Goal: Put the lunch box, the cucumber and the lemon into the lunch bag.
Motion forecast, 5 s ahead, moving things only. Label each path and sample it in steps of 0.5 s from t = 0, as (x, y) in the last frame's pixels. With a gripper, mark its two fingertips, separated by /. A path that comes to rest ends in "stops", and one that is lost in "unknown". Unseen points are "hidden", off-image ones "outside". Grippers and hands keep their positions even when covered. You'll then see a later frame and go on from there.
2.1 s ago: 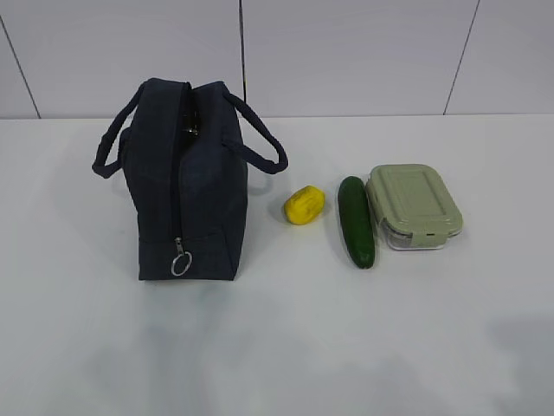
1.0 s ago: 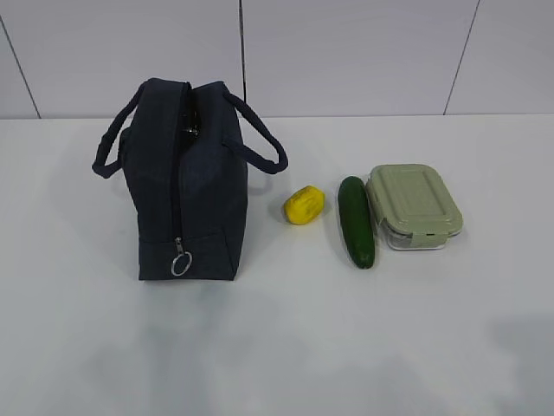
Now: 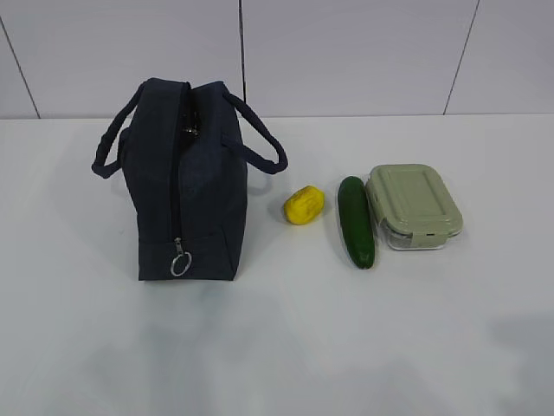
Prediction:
green-lidded lunch box: (415, 206) (415, 206) (415, 206) (415, 206) (415, 206) (415, 206) (415, 206) (415, 206) (415, 206) (408, 206) (403, 208)
robot's right gripper: outside outside (490, 198)/(512, 204) (402, 117)/(412, 134) (466, 139)/(477, 154) (469, 164)/(489, 179) (449, 186)/(469, 201) (430, 185)/(450, 199) (418, 195)/(436, 211) (407, 197)/(425, 214) (404, 199)/(420, 215)

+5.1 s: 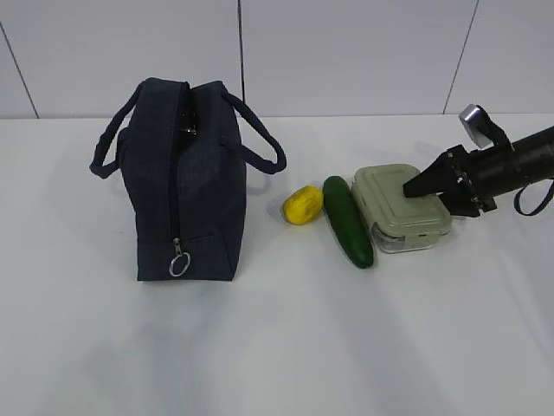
navy lunch bag: (185, 180) (185, 180) (185, 180) (185, 180) (185, 180) (155, 165) (124, 151) (128, 155) (153, 170) stops
green-lidded lunch box: (402, 208) (395, 209) (393, 211) (393, 211) (393, 211) (393, 211) (393, 211) (392, 210) (392, 208) (393, 185) (383, 140)
robot's left gripper: outside outside outside outside/(1, 179) (107, 121)/(136, 119) (121, 161)/(134, 162) (86, 140)/(88, 141) (116, 132)/(118, 133) stops
robot's right gripper: (404, 199)/(419, 214) (406, 202)/(417, 213) (406, 202)/(417, 213) (406, 202)/(417, 213) (406, 202)/(416, 214) (406, 202)/(416, 214) (406, 202)/(416, 213) (406, 202)/(416, 213) (404, 197)/(414, 209) (407, 176)/(418, 188) (405, 126)/(414, 141)

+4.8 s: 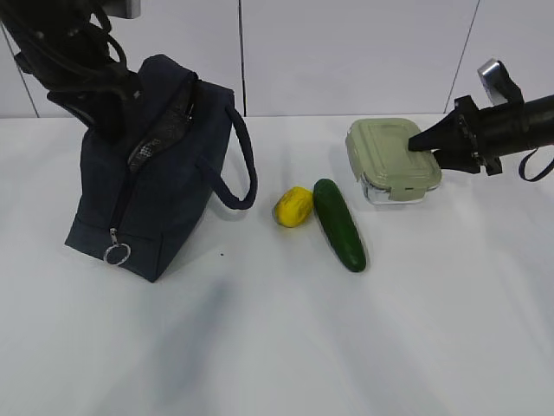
navy lunch bag: (153, 170) (153, 170) (152, 172) (153, 174) (146, 180) (134, 183) (145, 192) (145, 199) stops
green-lidded lunch box: (393, 160) (367, 112) (295, 88) (232, 80) (230, 127) (223, 165) (185, 180) (161, 205) (154, 211) (151, 212) (148, 213)
robot's left gripper: (116, 135)/(118, 136) (116, 135)/(118, 136) (114, 138)/(116, 139) (120, 138)/(122, 139) (129, 138)/(131, 138) (149, 136)/(150, 136) (168, 140)/(170, 140) (180, 160)/(182, 160) (184, 164)/(185, 164) stops
robot's right gripper: (406, 147)/(415, 160) (382, 101)/(390, 118) (309, 76)/(319, 95) (252, 64)/(263, 84) (246, 111)/(258, 128) (241, 152)/(253, 166) (191, 157)/(203, 171) (167, 189)/(180, 202) (162, 201)/(176, 216) (178, 183)/(193, 201) (274, 143)/(292, 151)

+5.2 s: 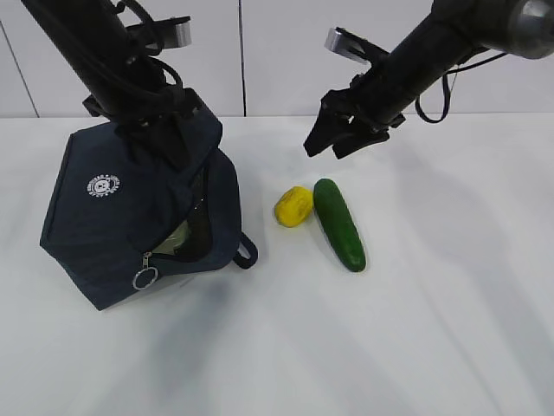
green cucumber: (339, 225) (339, 225) (340, 226) (322, 221) (281, 210) (240, 199) (209, 196) (193, 206) (183, 213) (190, 211) (190, 211)
robot's right gripper: (303, 155)/(326, 158) (314, 184)/(342, 178) (315, 214)/(344, 210) (319, 226)/(339, 223) (267, 151)/(284, 155) (226, 163)/(239, 171) (169, 171)/(181, 184) (157, 166)/(174, 187) (159, 165)/(177, 188) (211, 151)/(230, 173) (260, 175)/(286, 189)

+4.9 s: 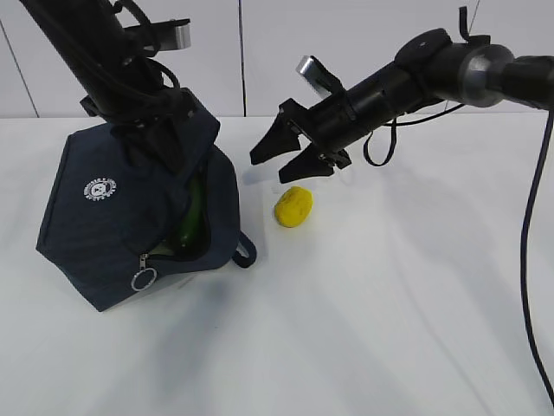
yellow lemon: (293, 206) (293, 206) (293, 206) (293, 206) (293, 206) (293, 207) (290, 208) (290, 209) (290, 209) (281, 189) (257, 131)
robot's right gripper: (248, 164)/(271, 180) (279, 191)/(309, 202) (272, 207)/(304, 215) (280, 202)/(313, 209) (277, 196)/(310, 203) (273, 201)/(306, 209) (270, 202)/(303, 210) (271, 206)/(304, 213) (271, 212)/(302, 216) (277, 214)/(297, 217) (252, 133)/(271, 137)

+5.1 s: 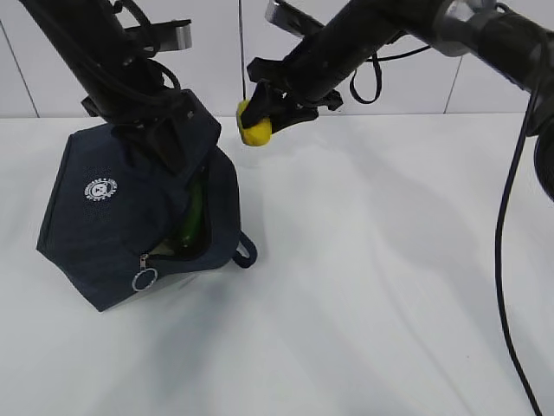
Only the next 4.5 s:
navy lunch bag: (140, 202) (142, 197) (143, 196) (142, 196) (141, 196) (139, 197) (138, 198) (164, 191) (227, 176) (277, 165)
yellow lemon: (254, 122) (229, 140) (207, 162) (201, 170) hidden hidden hidden hidden hidden hidden
robot's left gripper: (179, 167)/(180, 168) (179, 155)/(181, 156) (177, 156)/(179, 156) (176, 155)/(178, 156) (174, 156)/(176, 156) (171, 157)/(172, 158) (169, 158)/(171, 158) (168, 158)/(169, 158) (200, 148)/(202, 148) (255, 135)/(257, 135)
robot's right gripper: (243, 129)/(262, 133) (215, 150)/(231, 158) (194, 155)/(207, 167) (173, 173)/(192, 190) (170, 169)/(194, 193) (209, 166)/(231, 187) (219, 196)/(241, 211) (221, 207)/(222, 207) (267, 142)/(268, 142) (309, 109)/(310, 109)

